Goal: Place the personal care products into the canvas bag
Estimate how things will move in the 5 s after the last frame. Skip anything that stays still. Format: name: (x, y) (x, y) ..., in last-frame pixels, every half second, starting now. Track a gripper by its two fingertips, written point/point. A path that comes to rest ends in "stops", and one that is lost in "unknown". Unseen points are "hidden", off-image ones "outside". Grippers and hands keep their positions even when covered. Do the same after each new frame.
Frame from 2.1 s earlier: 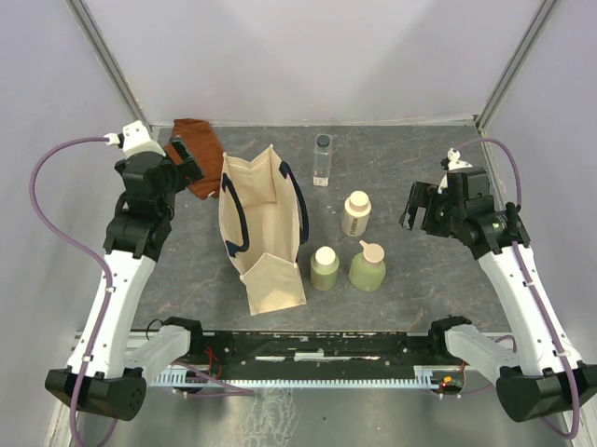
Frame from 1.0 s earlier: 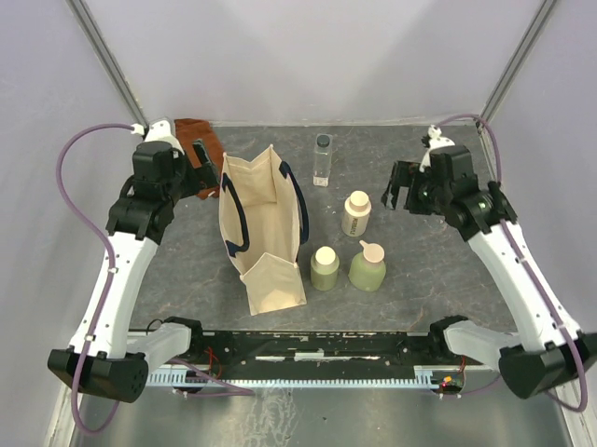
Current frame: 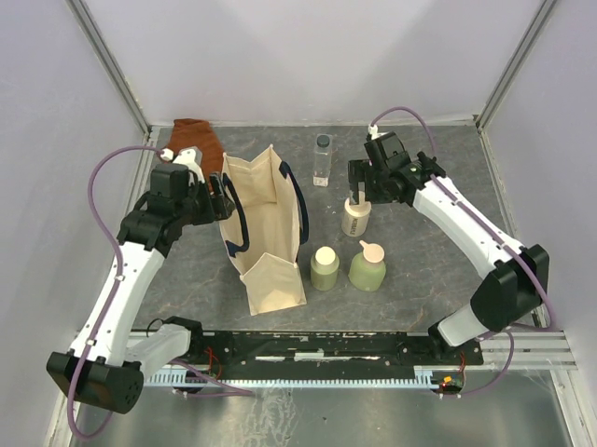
cream bottle with lettering: (356, 214) (356, 214) (356, 214) (357, 209) (349, 191) (297, 152) (270, 189) (269, 204) (271, 211) (274, 218) (276, 220)
robot's left gripper: (212, 210)/(235, 206) (233, 219)/(235, 219) (235, 219)/(235, 219) (235, 219)/(235, 219) (235, 220)/(235, 220) (234, 220)/(234, 220) (237, 219)/(237, 219) (238, 222)/(238, 222) (237, 227)/(237, 227) stops
robot's right gripper: (354, 200)/(387, 198) (347, 212)/(379, 208) (345, 217)/(374, 211) (348, 218)/(372, 212) (343, 189)/(369, 182) (289, 152)/(316, 139) (261, 195)/(285, 181) (261, 208)/(284, 194) (266, 218)/(287, 204) (267, 225)/(287, 211) (267, 226)/(287, 212)

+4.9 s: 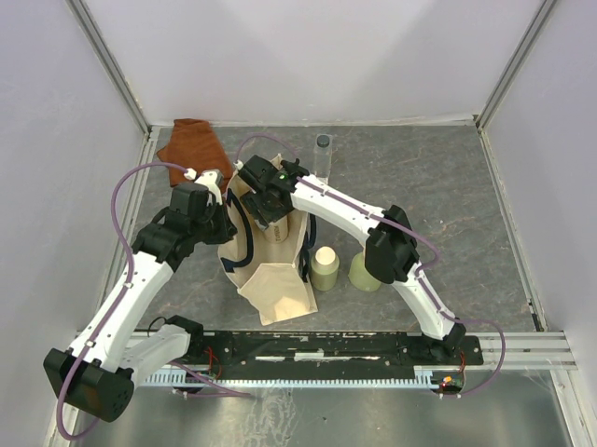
green pump bottle: (368, 268) (368, 268) (368, 268) (368, 268) (368, 268) (368, 268) (368, 268) (367, 267) (361, 221) (322, 197) (285, 204)
robot's right gripper: (267, 226)/(287, 212) (271, 225)/(292, 209) (266, 201)/(294, 182) (326, 198)/(362, 180) (366, 249)/(399, 231) (360, 265)/(390, 248) (357, 272)/(384, 258) (359, 270)/(378, 259) (365, 235)/(387, 224) (315, 183)/(338, 170) (266, 195)/(287, 177)

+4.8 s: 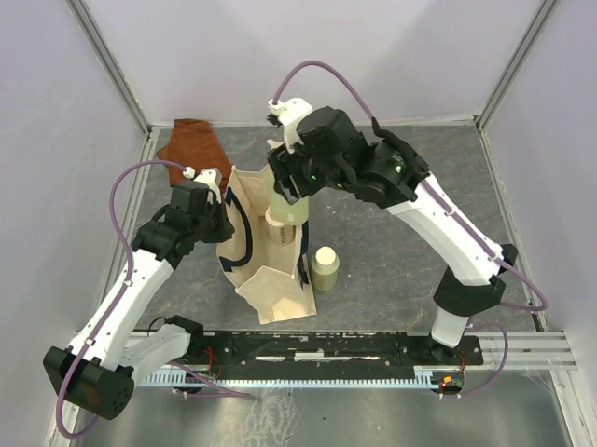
green pump bottle: (288, 191) (279, 223) (285, 244) (287, 248) (288, 253) (288, 254) (286, 253) (284, 252) stops
robot's right gripper: (277, 186)/(299, 169) (266, 220)/(285, 203) (272, 238)/(288, 224) (270, 235)/(287, 222) (277, 244)/(293, 233) (279, 251)/(294, 241) (273, 250)/(297, 234) (309, 221)/(343, 206) (328, 253)/(363, 242) (321, 261)/(354, 253) (310, 267)/(342, 259)

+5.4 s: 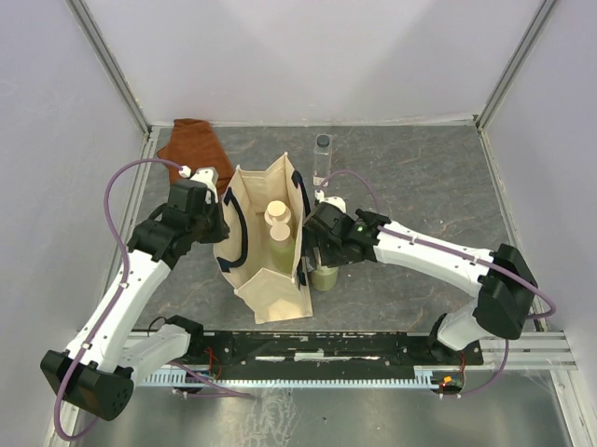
cream bottle with lettering: (279, 223) (279, 223) (279, 223) (279, 223) (279, 223) hidden hidden hidden (267, 224) stops
green bottle with cream cap: (325, 269) (325, 269) (340, 262) (341, 238) (302, 206) (275, 221) (262, 246) (259, 260) (261, 269) hidden hidden
robot's right gripper: (312, 265)/(343, 259) (311, 270)/(338, 264) (327, 273)/(354, 266) (339, 202)/(371, 193) (299, 192)/(327, 176) (261, 225)/(285, 206) (249, 245)/(273, 227) (249, 259)/(272, 241) (259, 277)/(282, 261) (257, 284)/(280, 270) (257, 286)/(280, 271)

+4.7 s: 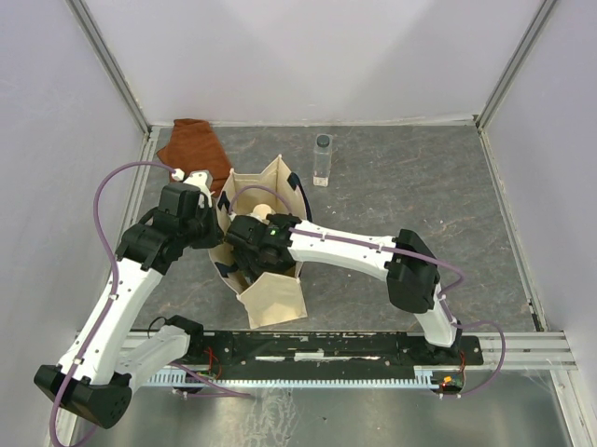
clear bottle with dark cap: (322, 161) (322, 161) (322, 161) (322, 161) (322, 161) (322, 161) (323, 161) (326, 166) (315, 161) (285, 165) (253, 201)
robot's right gripper: (257, 286)/(280, 272) (256, 285)/(279, 271) (245, 263)/(276, 246) (288, 197)/(323, 190) (308, 141)/(341, 141) (316, 140)/(346, 139) (313, 154)/(338, 154) (319, 154)/(334, 153) (316, 163)/(333, 157) (290, 138)/(311, 128) (241, 192)/(259, 182)

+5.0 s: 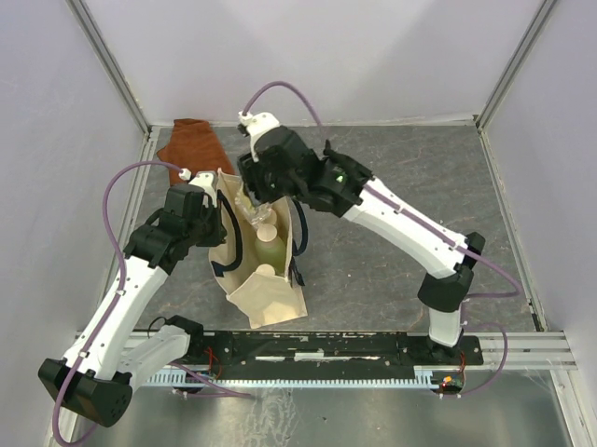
clear bottle with dark cap: (254, 200) (249, 215) (244, 229) (243, 238) (245, 246) stops
robot's left gripper: (225, 232)/(225, 232) (223, 234)/(223, 234) (219, 235)/(219, 235) (215, 238)/(215, 238) (213, 240)/(213, 240) (212, 240)/(212, 240) (212, 240)/(212, 240) (212, 239)/(212, 239) (198, 220)/(225, 220) (173, 195)/(212, 193) (178, 184)/(216, 183)
robot's right gripper: (246, 189)/(264, 179) (227, 206)/(245, 197) (232, 218)/(250, 210) (234, 223)/(252, 217) (237, 237)/(254, 231) (232, 240)/(258, 231) (231, 224)/(263, 212) (280, 183)/(319, 168) (372, 199)/(410, 187) (378, 213)/(412, 203) (394, 216)/(427, 212)

